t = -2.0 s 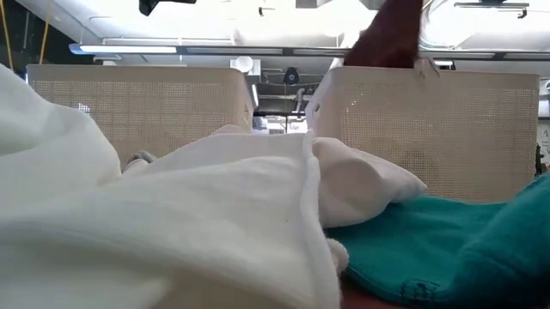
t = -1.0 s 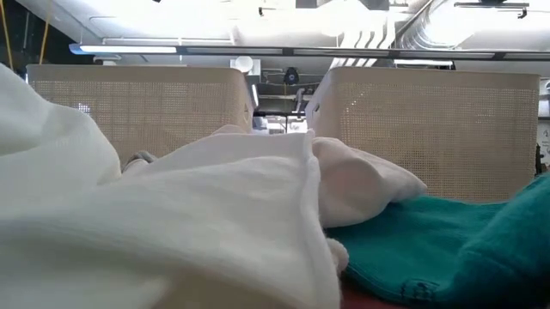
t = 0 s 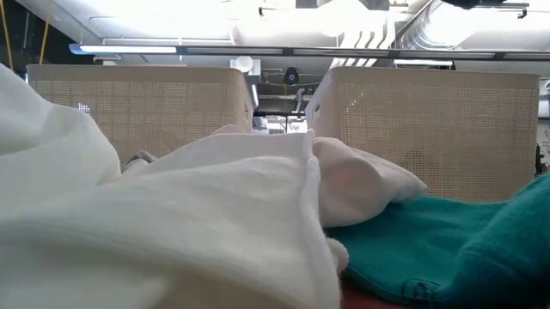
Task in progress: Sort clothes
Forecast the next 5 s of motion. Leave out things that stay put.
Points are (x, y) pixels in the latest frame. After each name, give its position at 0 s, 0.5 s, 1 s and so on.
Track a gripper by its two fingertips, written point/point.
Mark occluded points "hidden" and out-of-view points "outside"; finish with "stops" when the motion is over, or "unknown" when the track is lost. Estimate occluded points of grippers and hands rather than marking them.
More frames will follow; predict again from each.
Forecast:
gray sock: (143, 160) (143, 160) (143, 160) (143, 160) (143, 160) (158, 149) (250, 70) (254, 28) (229, 22) (212, 39) hidden
robot's left gripper: outside outside outside (178, 30)/(171, 15) (192, 132)/(183, 122) (194, 183)/(193, 183) (249, 6)/(249, 5) outside outside (202, 38)/(202, 38) (173, 68)/(176, 68)

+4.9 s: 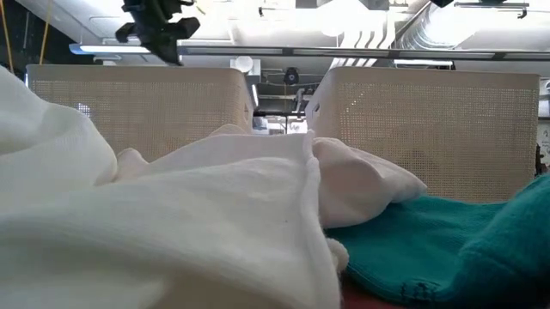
robot's left gripper: (176, 65)/(178, 65) (175, 76)/(185, 74) (179, 81)/(196, 74) (204, 47)/(213, 39) (206, 22)/(207, 16) (114, 25)/(88, 3) (126, 196)/(131, 201) (159, 200)/(159, 201) outside outside (174, 48)/(174, 48)

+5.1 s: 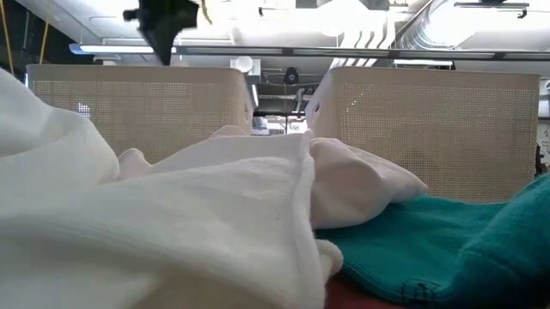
pale pink garment: (322, 179) (322, 179) (322, 179) (322, 179) (266, 179) (221, 180) (218, 181) (215, 182) (208, 122) hidden hidden
teal sock: (451, 249) (451, 249) (451, 249) (451, 249) (382, 224) (323, 204) (304, 202) (286, 200) stops
pink and maroon sock: (365, 299) (365, 299) (365, 299) (365, 299) (291, 273) (232, 250) (230, 236) (229, 223) stops
white garment: (146, 215) (146, 215) (146, 215) (146, 215) (103, 213) (70, 209) (75, 205) (81, 200) (78, 206) stops
robot's left gripper: (165, 62)/(166, 63) (175, 62)/(184, 59) outside (136, 36)/(117, 10) (95, 151)/(56, 132) (103, 181)/(84, 180) (123, 130)/(104, 121) (118, 200)/(105, 201) (150, 85)/(150, 84) outside (169, 47)/(170, 48)
robot's right gripper: outside outside outside (301, 68)/(318, 103) outside/(367, 102) (183, 215)/(214, 232) (240, 58)/(261, 77) (256, 50)/(276, 66) outside outside outside

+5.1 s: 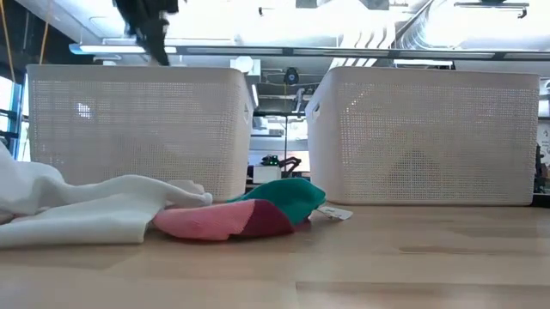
teal sock: (282, 199) (275, 183) (267, 166) (251, 126) (203, 15) (184, 8) (183, 5) (167, 23) (172, 45) hidden hidden
robot's left gripper: (166, 64)/(168, 65) (163, 52)/(167, 41) (145, 13)/outside (145, 6)/outside outside outside outside outside (188, 47)/(188, 47) (196, 97)/(197, 97) (189, 111)/(196, 105)
robot's right gripper: outside (267, 27)/(282, 45) (289, 225)/(298, 222) (259, 79)/(260, 80) outside outside outside outside outside outside outside

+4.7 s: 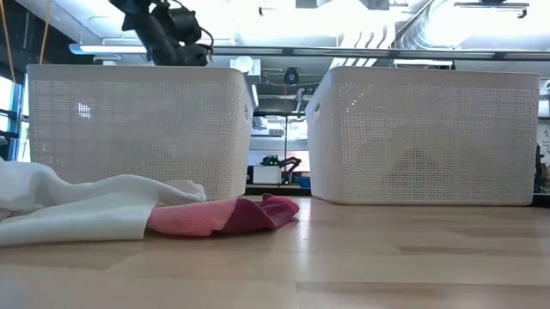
robot's left gripper: (195, 109)/(197, 107) (187, 93)/(194, 87) outside outside outside outside (74, 4)/outside (43, 29)/(16, 2) (40, 28)/(13, 1) (44, 40)/(18, 15) (56, 53)/(32, 30)
robot's right gripper: outside outside outside outside outside/(269, 15) (229, 84)/(256, 95) (90, 80)/(116, 98) (171, 132)/(188, 139) (203, 144)/(228, 163) (167, 128)/(196, 150) (184, 204)/(206, 206)

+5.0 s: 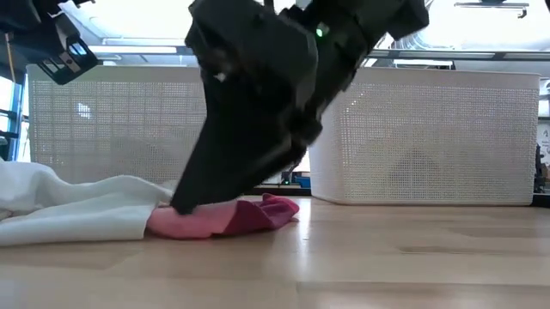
pink and maroon sock: (223, 216) (225, 215) (253, 144) (280, 72) (308, 1) hidden hidden hidden hidden hidden hidden
robot's left gripper: (56, 53)/(32, 30) (67, 41)/(45, 17) (88, 4)/outside outside outside outside outside outside outside (234, 5)/outside (222, 58)/(221, 30)
robot's right gripper: (184, 204)/(206, 206) (190, 218)/(192, 218) (194, 63)/(194, 64) outside outside (384, 46)/(384, 46) (387, 90)/(402, 92) outside/(368, 1) outside outside/(319, 9) (292, 28)/(300, 58)

